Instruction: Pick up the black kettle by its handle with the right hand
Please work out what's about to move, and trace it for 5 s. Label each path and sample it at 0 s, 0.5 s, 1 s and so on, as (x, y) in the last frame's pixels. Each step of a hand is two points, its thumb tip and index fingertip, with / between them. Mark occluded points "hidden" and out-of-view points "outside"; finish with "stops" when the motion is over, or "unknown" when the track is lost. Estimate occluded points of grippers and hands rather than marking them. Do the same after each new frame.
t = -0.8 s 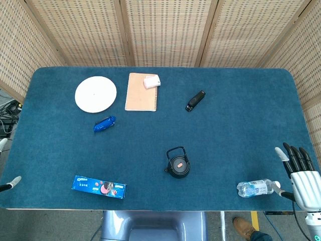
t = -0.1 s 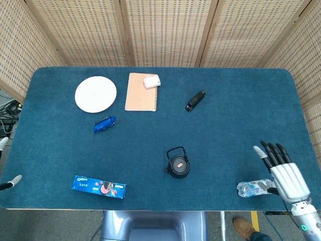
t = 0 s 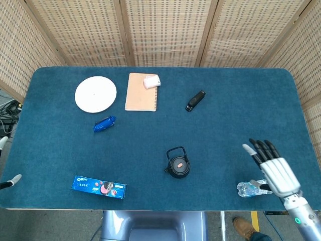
left robot hand: (21, 175)/(7, 138) (19, 172)/(5, 134) (18, 170)/(3, 132) (17, 169)/(1, 132) (17, 169)/(1, 132) (18, 170)/(2, 133) (20, 172)/(5, 134) (19, 171)/(3, 133) stops
right robot hand: (251, 181)/(243, 145) (211, 174)/(196, 142) (185, 170)/(168, 140) (177, 169)/(165, 148) (178, 172)/(169, 155) (189, 180)/(180, 165) (199, 190)/(187, 172) (196, 192)/(185, 176) (195, 194)/(185, 179) (197, 196)/(187, 183) (195, 194)/(188, 184)

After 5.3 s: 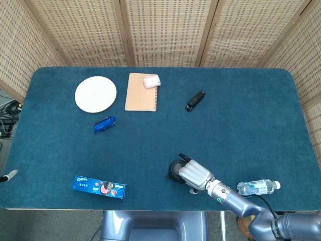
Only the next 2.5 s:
black kettle: (179, 171) (178, 174) (175, 168) (175, 166) (176, 163) (175, 158)
right robot hand: (190, 191)/(186, 181) (170, 188)/(182, 175) (164, 179)/(180, 169) (165, 166)/(176, 170) (166, 163)/(177, 167) (164, 158)/(176, 163)

